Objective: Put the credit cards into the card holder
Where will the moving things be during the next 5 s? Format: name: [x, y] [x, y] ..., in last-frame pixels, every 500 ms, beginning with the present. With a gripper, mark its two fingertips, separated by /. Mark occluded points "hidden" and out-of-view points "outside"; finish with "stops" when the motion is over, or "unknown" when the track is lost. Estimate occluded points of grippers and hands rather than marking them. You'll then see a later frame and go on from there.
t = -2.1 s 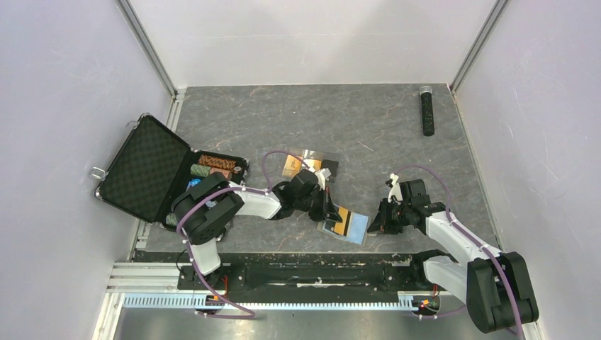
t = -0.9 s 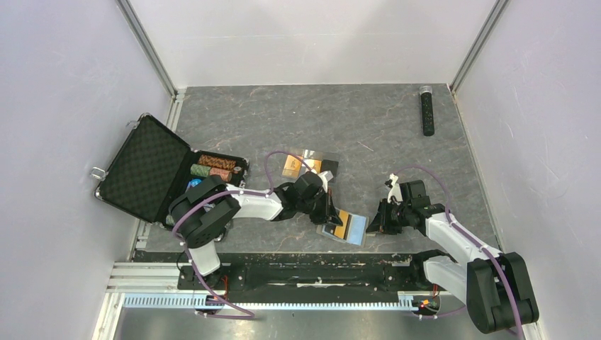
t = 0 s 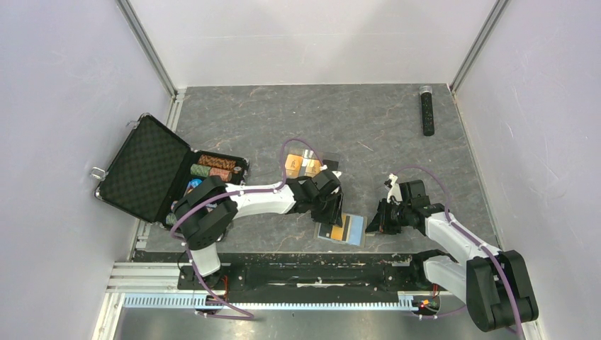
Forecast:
orange card with black stripe: [341, 227] [347, 228] [354, 230] stops
robot's left gripper: [333, 223]/[341, 225] [342, 228]/[348, 229] [343, 228]/[352, 231] [334, 222]/[341, 223] [336, 223]/[339, 223] [349, 226]/[349, 226] [348, 231]/[348, 231] stops
robot's right gripper: [367, 231]/[368, 231] [367, 231]/[367, 231] [367, 230]/[368, 230] [371, 216]/[380, 216] [367, 216]/[373, 217] [364, 223]/[371, 224] [364, 224]/[369, 225] [363, 227]/[368, 228] [365, 227]/[368, 228] [368, 221]/[372, 222] [365, 226]/[369, 226]

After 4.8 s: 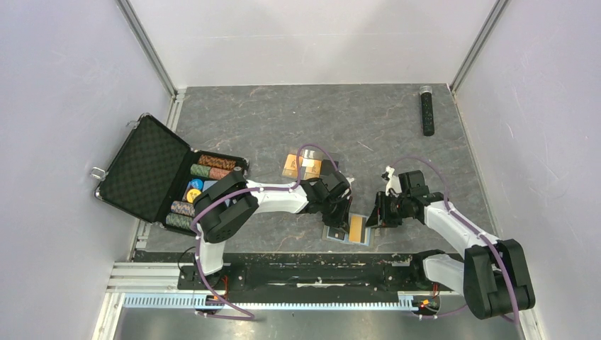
robot's left gripper: [349, 231]/[349, 231] [348, 232]/[348, 232] [347, 232]/[347, 232] [347, 232]/[347, 232] [346, 227]/[347, 227] [336, 211]/[339, 212] [335, 215]/[335, 215] [345, 229]/[345, 229] [349, 229]/[349, 229] stops
robot's right gripper: [366, 224]/[370, 225] [365, 225]/[367, 225] [363, 222]/[364, 222] [358, 222]/[361, 222] [360, 220]/[361, 220] [356, 214]/[358, 215] [357, 218]/[367, 218] [359, 219]/[365, 219] [359, 221]/[364, 222] [362, 221]/[368, 221] [365, 220]/[371, 220]

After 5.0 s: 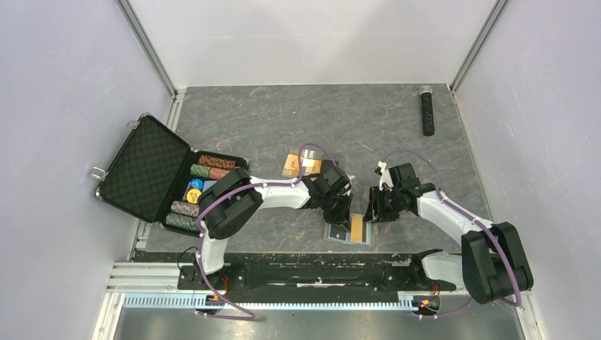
orange card with black stripe: [358, 228] [358, 228] [355, 228] [359, 228] [357, 228] [343, 233] hidden hidden hidden hidden hidden
robot's left gripper: [350, 230]/[350, 230] [349, 231]/[349, 231] [350, 232]/[350, 232] [351, 227]/[352, 227] [335, 204]/[339, 205] [320, 204]/[325, 204] [317, 191]/[322, 189] [314, 166]/[320, 164] [308, 165]/[314, 163] [286, 157]/[294, 156] [281, 162]/[284, 161]
robot's right gripper: [364, 220]/[371, 220] [362, 219]/[365, 219] [356, 218]/[357, 218] [358, 228]/[360, 228] [352, 215]/[359, 215] [335, 223]/[345, 223] [326, 210]/[339, 209] [324, 182]/[341, 178] [316, 162]/[333, 161] [310, 162]/[321, 162] [300, 164]/[309, 165]

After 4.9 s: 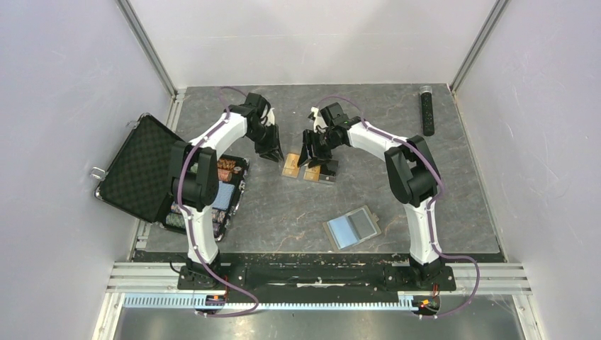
orange credit card: [292, 165] [298, 170] [302, 175] stops
robot's left gripper: [279, 160]/[283, 159] [289, 175]/[291, 174] [294, 182]/[296, 181] [286, 178]/[293, 177] [286, 175]/[291, 174] [290, 175]/[291, 175] stops
robot's right gripper: [300, 164]/[309, 165] [303, 164]/[312, 164] [306, 173]/[313, 173] [305, 175]/[312, 174] [304, 176]/[311, 174] [304, 176]/[305, 176] [305, 176]/[305, 176] [305, 178]/[306, 178] [300, 176]/[300, 176] [301, 178]/[307, 176] [302, 181]/[309, 178]

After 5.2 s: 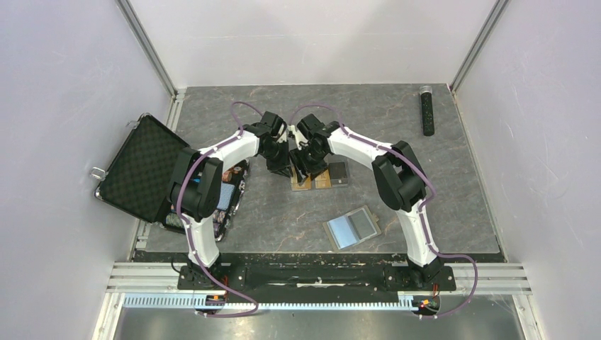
orange credit card: [300, 177] [303, 177] [303, 176] [302, 176] [302, 175] [301, 174] [303, 172] [316, 169] [342, 190] [357, 217] [356, 225]
robot's left gripper: [292, 176]/[292, 176] [294, 175]/[294, 175] [294, 175]/[295, 175] [294, 175]/[295, 175] [294, 176]/[294, 176] [294, 177]/[294, 177] [294, 177]/[294, 177] [286, 173]/[289, 172] [301, 175]/[304, 174] [328, 223]/[329, 223] [325, 230]/[326, 231]
robot's right gripper: [301, 182]/[312, 178] [303, 181]/[317, 175] [308, 180]/[316, 177] [312, 178]/[312, 178] [309, 179]/[309, 179] [299, 175]/[301, 175] [302, 178]/[302, 178] [318, 156]/[318, 156] [346, 191]/[346, 191] [361, 222]/[361, 222] [355, 227]/[355, 227]

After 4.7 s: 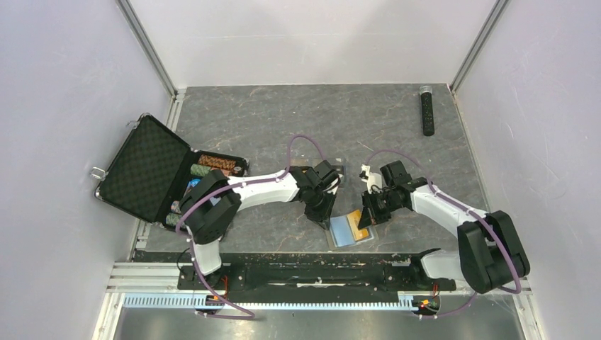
orange credit card: [358, 224] [354, 225] [353, 227] [350, 230] [350, 228] [356, 224] [355, 224] [354, 224] [353, 227] [351, 232] [347, 233]
robot's right gripper: [358, 227]/[358, 227] [354, 227]/[354, 227] [354, 229]/[354, 229] [351, 235]/[351, 235] [350, 231]/[350, 231] [357, 226]/[357, 226] [355, 227]/[355, 227] [354, 227]/[354, 227] [354, 229]/[354, 229] [352, 235]/[352, 235] [346, 235]/[346, 235]

